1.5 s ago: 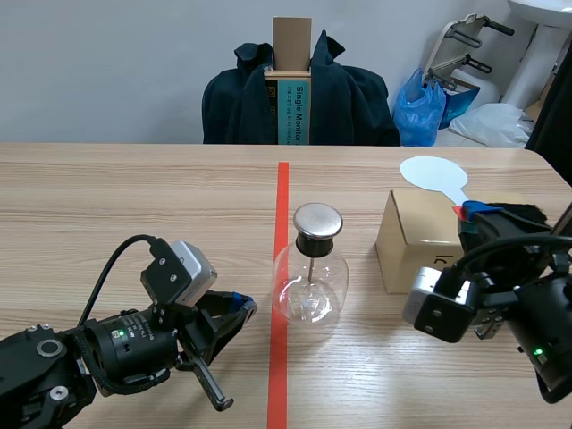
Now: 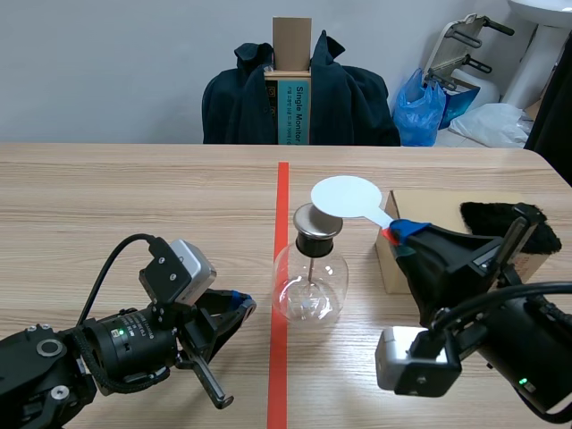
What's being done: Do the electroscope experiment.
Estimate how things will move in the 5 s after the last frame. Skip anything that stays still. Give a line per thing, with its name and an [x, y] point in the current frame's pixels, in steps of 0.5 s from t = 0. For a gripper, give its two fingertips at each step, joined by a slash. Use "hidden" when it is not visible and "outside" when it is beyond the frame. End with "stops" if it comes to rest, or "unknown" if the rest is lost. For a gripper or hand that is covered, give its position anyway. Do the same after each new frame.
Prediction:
white round paddle with red-taped handle: [356, 204] [386, 194] [396, 192] [341, 212] [332, 217] [392, 194] [461, 181] [475, 190] [457, 209] [445, 223] [442, 227]
robot's left gripper: [250, 304]/[250, 304] [250, 304]/[250, 304] [250, 304]/[250, 304] [250, 304]/[250, 304] [250, 304]/[250, 304] [250, 304]/[250, 304] [244, 308]/[244, 308] [198, 360]/[198, 360] [168, 310]/[208, 386] [162, 292]/[218, 395] [162, 292]/[218, 395]
robot's right gripper: [396, 230]/[396, 229] [461, 209]/[462, 207] [430, 216]/[431, 214] [379, 240]/[379, 239] [371, 246]/[371, 245] [425, 217]/[426, 216] [510, 202]/[511, 201] [490, 221]/[491, 220] [472, 240]/[473, 238] [460, 250]/[472, 232] [454, 288]/[505, 222]

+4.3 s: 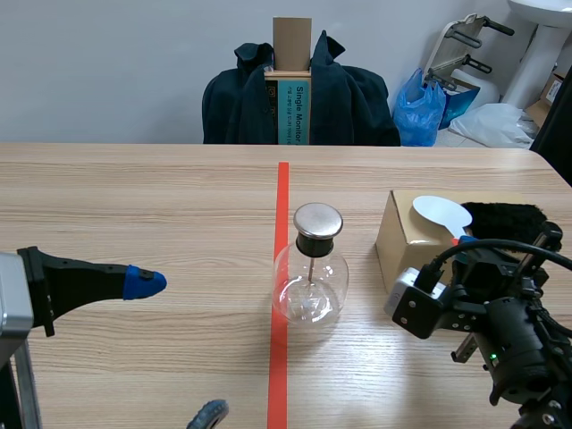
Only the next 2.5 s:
robot's left gripper: [162, 292]/[218, 395] [162, 292]/[218, 395] [162, 292]/[218, 394] [154, 291]/[212, 387] [149, 285]/[211, 374] unknown
robot's right gripper: [465, 242]/[465, 241] [448, 274]/[496, 207] [516, 360]/outside [464, 212]/outside [381, 249]/[463, 175] unknown

